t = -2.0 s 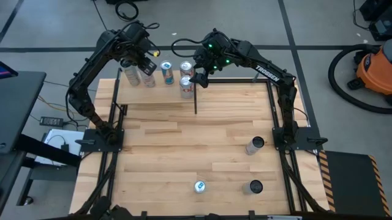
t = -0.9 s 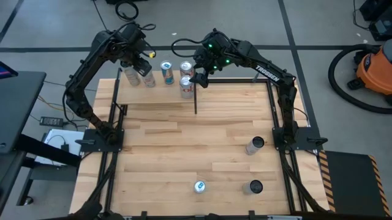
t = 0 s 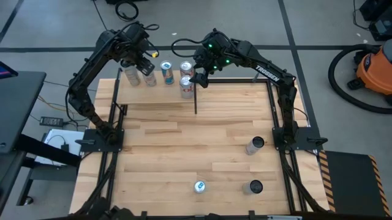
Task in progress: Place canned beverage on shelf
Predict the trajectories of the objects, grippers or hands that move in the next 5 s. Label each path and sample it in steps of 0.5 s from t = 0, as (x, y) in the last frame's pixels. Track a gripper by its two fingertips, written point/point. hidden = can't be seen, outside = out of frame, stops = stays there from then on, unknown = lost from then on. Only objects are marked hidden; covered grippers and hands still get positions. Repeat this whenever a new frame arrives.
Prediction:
robot's left gripper: (139, 61)/(144, 66) (141, 62)/(146, 66) (138, 61)/(143, 65) (136, 64)/(141, 69) (136, 75)/(141, 80) (138, 87)/(142, 93) (140, 101)/(143, 108) (141, 106)/(143, 112) (142, 121)/(144, 129) (152, 136)/(154, 144) (155, 145)/(157, 152)
robot's right gripper: (189, 81)/(193, 69) (189, 81)/(193, 69) (190, 82)/(194, 70) (198, 97)/(201, 84) (202, 118)/(203, 103) (203, 141)/(202, 125) (201, 175)/(198, 157) (201, 188)/(199, 169) (202, 198)/(199, 179) stops

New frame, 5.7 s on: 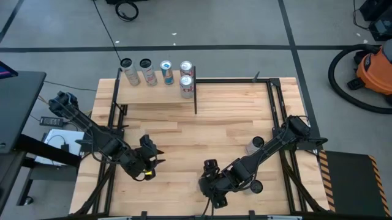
blue and silver slim can: (200, 187) hidden hidden hidden hidden (192, 170) (182, 142) (172, 114) (171, 99) (172, 87) (171, 80)
robot's left gripper: (164, 153)/(166, 160) (166, 154)/(167, 161) (167, 154)/(168, 161) (167, 155)/(168, 161) (167, 155)/(168, 161) (167, 155)/(168, 161) (167, 155)/(168, 161) (167, 155)/(168, 161) (167, 153)/(169, 160) (171, 138)/(174, 144) (170, 127)/(173, 133)
robot's right gripper: (206, 197)/(203, 178) (205, 196)/(201, 177) (206, 193)/(201, 175) (204, 196)/(199, 178) (202, 191)/(200, 179) (192, 179)/(192, 167) (178, 150)/(179, 138) (170, 116)/(173, 105) (170, 100)/(173, 89) (173, 87)/(175, 76) (174, 80)/(175, 69)

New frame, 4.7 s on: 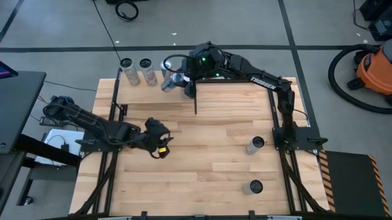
blue and silver slim can: (172, 82) (170, 78) (173, 88) stops
robot's left gripper: (171, 132)/(174, 138) (164, 123)/(167, 128) (159, 119)/(162, 125) (159, 103)/(162, 108) (161, 98)/(164, 104) (163, 97)/(165, 99) stops
robot's right gripper: (173, 84)/(175, 73) (172, 79)/(174, 68) (173, 88)/(174, 78) (171, 89)/(172, 79) (172, 91)/(173, 81) (172, 91)/(173, 81) (172, 93)/(173, 83) (170, 93)/(171, 83) stops

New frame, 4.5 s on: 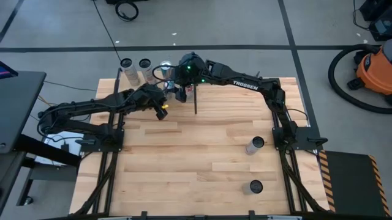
robot's left gripper: (166, 98)/(167, 100) (166, 96)/(167, 98) (167, 96)/(168, 97) (165, 96)/(165, 97) (157, 95)/(157, 95) (155, 97)/(155, 98) (155, 97)/(155, 98) (154, 98)/(154, 99) (153, 99)/(154, 99) stops
robot's right gripper: (167, 90)/(168, 80) (169, 90)/(170, 80) (168, 91)/(169, 81) (165, 89)/(167, 79) (160, 84)/(165, 74) (161, 83)/(166, 75) (160, 83)/(166, 75) (160, 85)/(166, 75) (160, 80)/(167, 69) (172, 87)/(175, 74) (170, 92)/(171, 77)

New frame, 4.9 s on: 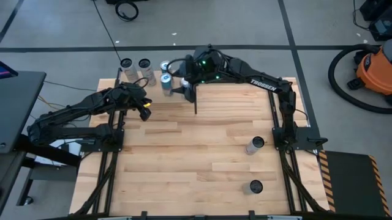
robot's left gripper: (152, 101)/(152, 101) (152, 101)/(152, 101) (152, 101)/(152, 101) (160, 108)/(160, 110) (165, 121)/(164, 127) (167, 128)/(165, 137) (165, 135)/(162, 143) stops
robot's right gripper: (171, 91)/(172, 76) (179, 100)/(180, 84) (206, 128)/(207, 112) (214, 146)/(217, 129) (217, 161)/(224, 145) (226, 178)/(234, 162) (231, 178)/(241, 164) (243, 158)/(254, 146) (255, 149)/(266, 140) stops

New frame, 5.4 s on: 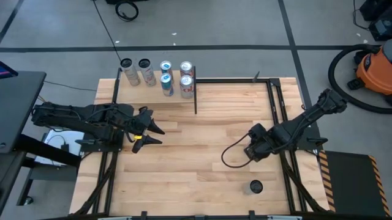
tall silver can with black lid: hidden (239, 151) (227, 149) (214, 145) (201, 139) (185, 129) (175, 121) (173, 119) (173, 119) (171, 118) (157, 112)
robot's left gripper: (165, 134)/(162, 142) (163, 132)/(161, 141) (163, 131)/(162, 139) (163, 130)/(162, 139) (163, 129)/(161, 139) (163, 115)/(163, 130) (166, 113)/(167, 127) (171, 115)/(172, 129) (174, 116)/(175, 130) (174, 118)/(175, 128) (165, 116)/(166, 126)
robot's right gripper: (252, 149)/(260, 144) (240, 151)/(248, 146) (226, 151)/(233, 144) (212, 149)/(216, 140) (206, 143)/(210, 133) (187, 131)/(192, 122) (178, 120)/(183, 112) (178, 120)/(182, 112) (177, 123)/(181, 115) (177, 125)/(182, 114) (175, 129)/(179, 116)

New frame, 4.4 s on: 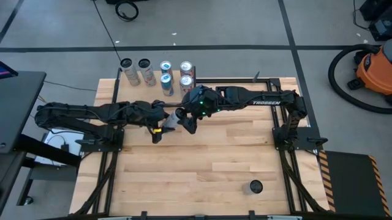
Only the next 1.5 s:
tall silver can with black lid: (173, 119) (160, 113) (146, 108) (135, 103)
robot's left gripper: (174, 118)/(175, 128) (168, 117)/(169, 127) (147, 114)/(148, 124) (142, 103)/(145, 112)
robot's right gripper: (177, 124)/(181, 114) (176, 128)/(180, 116) (178, 134)/(178, 119) (180, 139)/(180, 123)

